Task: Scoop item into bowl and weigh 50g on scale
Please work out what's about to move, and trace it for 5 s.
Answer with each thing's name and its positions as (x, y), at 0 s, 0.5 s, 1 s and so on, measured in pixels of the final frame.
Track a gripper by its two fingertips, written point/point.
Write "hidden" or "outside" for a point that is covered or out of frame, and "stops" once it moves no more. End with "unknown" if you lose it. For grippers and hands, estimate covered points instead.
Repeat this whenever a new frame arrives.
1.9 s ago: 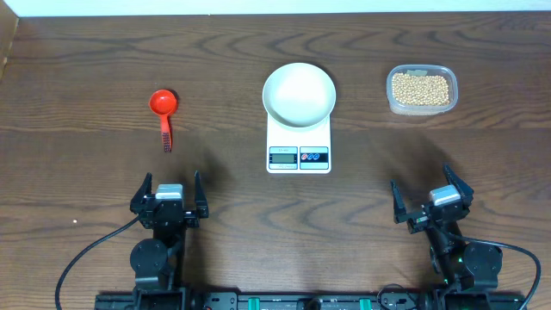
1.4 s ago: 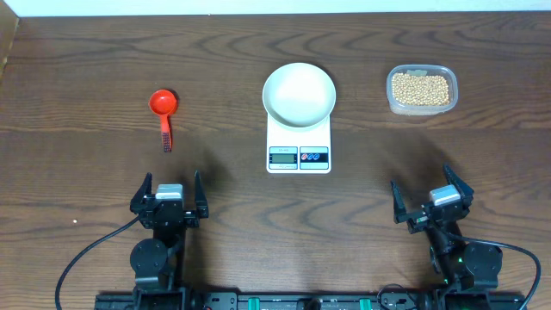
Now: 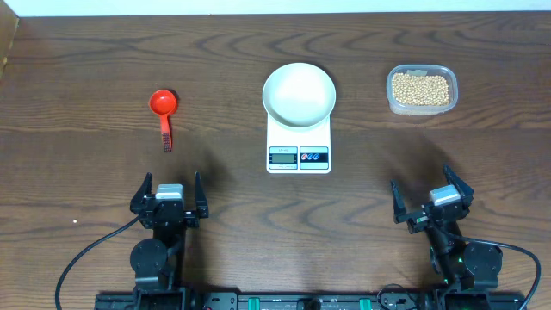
robot's left gripper: (155, 176)/(199, 178) (155, 176)/(199, 178) (155, 176)/(199, 178) (155, 176)/(199, 178) (155, 176)/(199, 178) (155, 176)/(199, 178) (155, 176)/(199, 178) (156, 176)/(200, 179) (155, 146)/(199, 151) (140, 96)/(181, 97) (122, 99)/(157, 93)

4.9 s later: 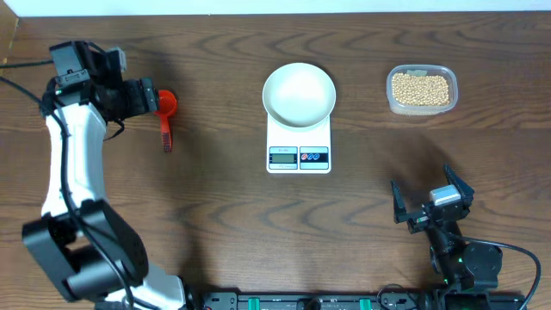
red measuring scoop: (164, 114) (164, 114) (164, 114) (164, 114) (164, 114) (164, 114) (164, 113) (160, 103) (161, 92) (180, 99) (212, 102)
robot's left gripper: (121, 100)/(156, 94) (119, 87)/(150, 83) (131, 100)/(155, 95) (144, 105)/(161, 102) (147, 104)/(156, 101) (148, 103)/(154, 101) (152, 104)/(153, 104) (151, 103)/(152, 102) (140, 93)/(140, 92) (170, 112)/(170, 111) (198, 106)/(199, 105)

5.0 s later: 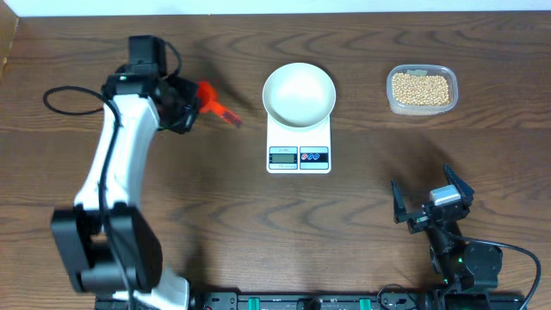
red measuring scoop: (212, 102) (258, 104) (269, 98) (270, 94) (275, 88) (283, 84) (291, 83) (293, 83) (293, 83) (293, 83) (315, 76)
robot's left gripper: (198, 106)/(199, 105) (241, 106)/(242, 105) (251, 98)/(252, 97) (251, 93)/(252, 92) (252, 88)/(252, 86) (273, 93)/(273, 91) (279, 91)/(279, 90) (280, 91)/(281, 89) (280, 91)/(281, 89) (279, 99)/(282, 83) (271, 103)/(286, 77)
robot's right gripper: (393, 181)/(441, 166) (393, 181)/(441, 166) (379, 188)/(424, 163) (375, 153)/(414, 116) (361, 106)/(382, 74) (332, 94)/(346, 81) (323, 90)/(336, 82) (305, 96)/(313, 92) (303, 95)/(307, 94) (306, 94)/(306, 94) (325, 87)/(325, 87)

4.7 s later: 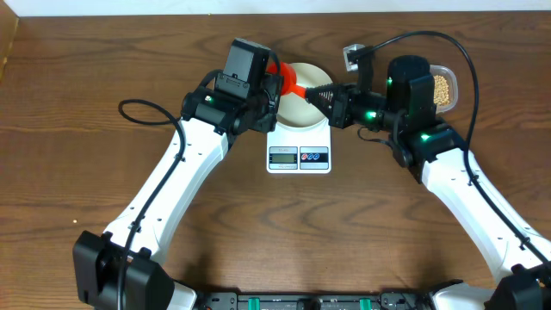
red measuring scoop: (294, 83) (330, 71) (399, 70) (439, 80) (437, 87) (434, 94) (434, 95) (434, 95) stops
robot's left gripper: (276, 108)/(282, 81) (267, 96)/(290, 80) (263, 111)/(303, 116) (281, 146)/(308, 158) (305, 156)/(306, 156) (301, 154)/(302, 154) (311, 154)/(312, 154) stops
robot's right gripper: (309, 94)/(309, 94) (344, 79)/(344, 79) (412, 81)/(412, 81) (449, 92)/(449, 92) (447, 98)/(447, 98) (446, 104)/(446, 104) (445, 106)/(445, 106) stops

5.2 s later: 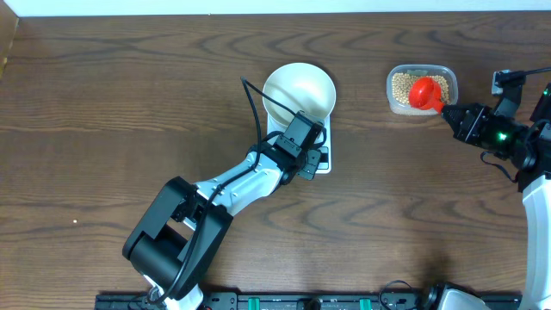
red measuring scoop: (432, 99) (432, 99) (432, 99) (432, 99) (432, 99) (432, 99) (432, 99) (443, 84) (459, 73) (459, 85) (460, 87)
robot's left gripper: (309, 155)/(310, 155) (308, 155)/(310, 155) (310, 151)/(311, 152) (309, 156)/(310, 156) (311, 151)/(312, 151) (310, 153)/(311, 154) (309, 142)/(310, 143) (287, 112)/(288, 112) (241, 91)/(243, 91) (243, 107)/(244, 108) (260, 141)/(261, 142)
robot's right gripper: (444, 109)/(444, 109) (444, 109)/(444, 109) (444, 109)/(444, 109) (444, 110)/(444, 110) (444, 110)/(444, 110) (444, 110)/(444, 110) (444, 109)/(444, 109) (452, 94)/(452, 94) (467, 84)/(467, 84) (467, 93)/(467, 93) (468, 94)/(468, 94)

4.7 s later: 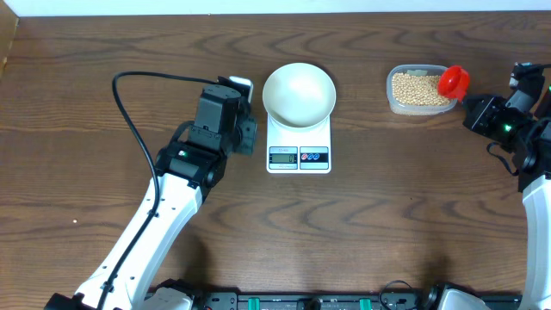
red measuring scoop: (459, 89) (460, 87) (461, 85) (461, 86) (461, 86) (459, 83) (455, 81) (446, 83) (433, 86) (430, 88) (429, 90)
robot's left gripper: (244, 115)/(245, 115) (265, 156)/(267, 156) (263, 155)/(278, 161) (251, 148)/(282, 161) stops
robot's right gripper: (466, 98)/(466, 98) (468, 95)/(468, 95) (469, 94)/(469, 94) (468, 95)/(468, 95) (468, 98)/(468, 98) (468, 82)/(468, 82) (458, 82)/(458, 82) (448, 87)/(448, 87) (424, 92)/(424, 92) (437, 92)/(437, 92) (435, 93)/(435, 93)

